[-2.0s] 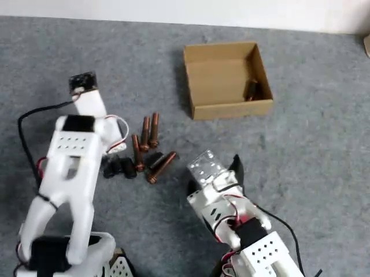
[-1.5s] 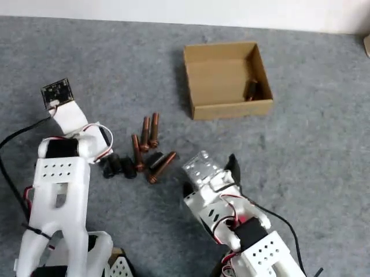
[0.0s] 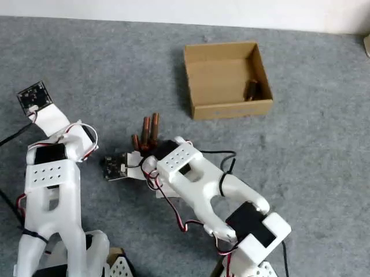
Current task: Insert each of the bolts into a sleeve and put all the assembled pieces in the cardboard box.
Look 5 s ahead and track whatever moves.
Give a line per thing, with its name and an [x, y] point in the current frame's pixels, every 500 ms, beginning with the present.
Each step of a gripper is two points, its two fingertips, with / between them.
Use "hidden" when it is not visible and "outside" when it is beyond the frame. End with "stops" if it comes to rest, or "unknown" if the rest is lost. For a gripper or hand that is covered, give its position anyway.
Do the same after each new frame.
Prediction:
copper bolt: hidden hidden hidden [160, 173] [159, 173] [154, 171] hidden hidden hidden [133, 159] [133, 159]
left gripper: [73, 155]/[82, 148] [70, 155]/[79, 148] [65, 157]/[73, 149] [64, 157]/[72, 149] [64, 157]/[72, 149] [64, 157]/[72, 148] [64, 156]/[72, 148] [63, 157]/[71, 149] [60, 158]/[68, 149] [78, 152]/[87, 146] [109, 152]/[121, 147]
right gripper: [161, 181]/[165, 142] [159, 178]/[164, 137] [159, 178]/[163, 142] [159, 178]/[160, 155] [159, 178]/[159, 163] [155, 177]/[158, 166] [148, 175]/[154, 166] [140, 172]/[150, 164] [139, 170]/[152, 161] [171, 154]/[188, 145] [206, 153]/[222, 147]

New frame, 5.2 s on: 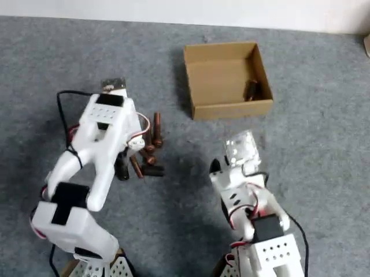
copper bolt: [133, 159] [134, 160] [129, 158] [119, 154] [101, 153] [80, 151] [79, 151] [83, 149] [87, 146] [87, 138] [109, 127]
copper bolt: [142, 150] [145, 148] [147, 146] [148, 146] hidden hidden [149, 146] stops
black sleeve: [153, 171] [153, 171] [154, 171] [154, 171] [154, 171] [154, 171] hidden hidden hidden [162, 164] [166, 161]
left gripper: [121, 155]/[135, 149] [126, 153]/[136, 150] [123, 152]/[131, 149] [113, 150]/[121, 146] [93, 149]/[101, 145] [71, 148]/[78, 143] [70, 148]/[76, 143] [74, 146]/[81, 140] [79, 143]/[86, 137] [78, 134]/[85, 128] [100, 124]/[108, 118]
right gripper: [216, 158]/[229, 155] [216, 158]/[229, 154] [208, 164]/[224, 157] [194, 176]/[216, 162] [177, 178]/[196, 161] [159, 178]/[174, 158] [153, 177]/[160, 164] [156, 177]/[163, 166] [158, 177]/[166, 167] [160, 173]/[168, 163] [162, 166]/[173, 155]

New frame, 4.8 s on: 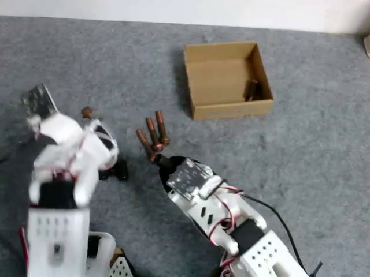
copper bolt: [100, 126] [123, 128] [134, 129] [146, 130] [155, 130] [166, 141] [171, 150] [177, 155] [180, 157] [180, 158] [198, 148]
black sleeve: [164, 162] [170, 160] [174, 158] [177, 155] [180, 154] [180, 155] [179, 157] [179, 158] [180, 158] [180, 158] [198, 148]
left gripper: [91, 123]/[98, 119] [115, 124]/[124, 117] [126, 125]/[136, 119] [138, 127]/[148, 120] [147, 127]/[157, 121] [158, 137]/[169, 132] [162, 146]/[172, 139] [162, 152]/[190, 150] [143, 143]/[180, 136] [114, 132]/[143, 115] [95, 123]/[101, 118]
right gripper: [160, 167]/[172, 157] [164, 164]/[175, 153] [168, 162]/[179, 151] [171, 160]/[183, 149] [174, 158]/[186, 148] [173, 159]/[185, 148] [171, 161]/[183, 150] [172, 160]/[184, 149] [172, 160]/[184, 149] [172, 159]/[183, 149] [190, 149]/[203, 141]

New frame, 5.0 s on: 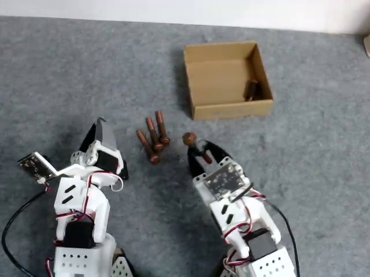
copper bolt: [198, 148] [221, 99] [228, 97] [235, 95] [240, 93] hidden [242, 93] stops
black sleeve: [198, 148] [221, 100] [228, 98] [235, 96] [241, 94] hidden [242, 95] stops
left gripper: [95, 123]/[101, 118] [95, 123]/[101, 119] [95, 123]/[101, 119] [95, 123]/[101, 119] [96, 124]/[101, 120] [97, 126]/[102, 122] [99, 128]/[104, 124] [106, 134]/[112, 131] [114, 149]/[121, 152] [125, 158]/[124, 170] [124, 145]/[123, 159]
right gripper: [190, 149]/[203, 141] [213, 101]/[228, 95] [224, 96]/[239, 92] [235, 91]/[251, 89] [240, 86]/[260, 84] [222, 96]/[257, 84] [196, 157]/[237, 129] [194, 181]/[236, 153] [199, 175]/[245, 150] stops

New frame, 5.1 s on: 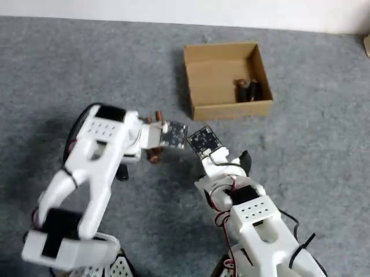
copper bolt: [149, 146] [149, 146] [149, 146] [149, 146] [149, 146] [149, 146] [149, 146] [152, 143] [152, 143] [147, 148] [141, 154]
copper bolt: [154, 134] [154, 134] [154, 134] [154, 134] [154, 134] [154, 134] [155, 134] [157, 133] [159, 129] [159, 126] [158, 123]
copper bolt: [162, 128] [162, 128] [162, 128] [162, 128] [162, 128] [162, 128] [162, 128] [163, 126] [165, 124] [166, 119] [166, 114]
left gripper: [126, 141]/[125, 156] [131, 134]/[130, 149] [130, 129]/[128, 149] [128, 128]/[126, 153] [130, 129]/[129, 156] [134, 130]/[132, 157] [141, 130]/[137, 151] [146, 131]/[143, 148] [145, 134]/[142, 143] [137, 141]/[135, 150] [128, 148]/[127, 156]
right gripper: [200, 175]/[246, 150] [199, 173]/[245, 147] [205, 169]/[253, 147] [213, 164]/[263, 147] [217, 160]/[268, 147] [220, 156]/[271, 146] stops

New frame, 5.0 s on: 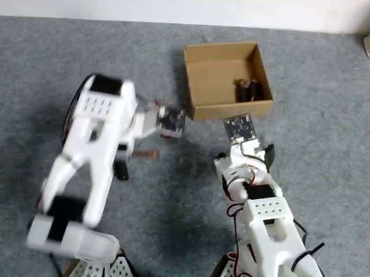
copper bolt: [141, 154] [150, 189] [148, 205] [146, 207] [146, 207] hidden hidden hidden hidden hidden hidden
left gripper: [128, 148]/[127, 156] [138, 180]/[135, 188] [140, 197]/[136, 205] [140, 200]/[136, 208] [132, 194]/[130, 201] [107, 178]/[109, 182] [82, 162]/[89, 163] outside outside outside outside
right gripper: [221, 154]/[272, 144] [221, 154]/[272, 144] [221, 155]/[272, 144] [221, 155]/[272, 144] [216, 159]/[266, 146] [204, 169]/[252, 149] [192, 179]/[239, 152] [159, 178]/[202, 147] [125, 172]/[158, 150] [115, 169]/[137, 165] [117, 169]/[133, 166]

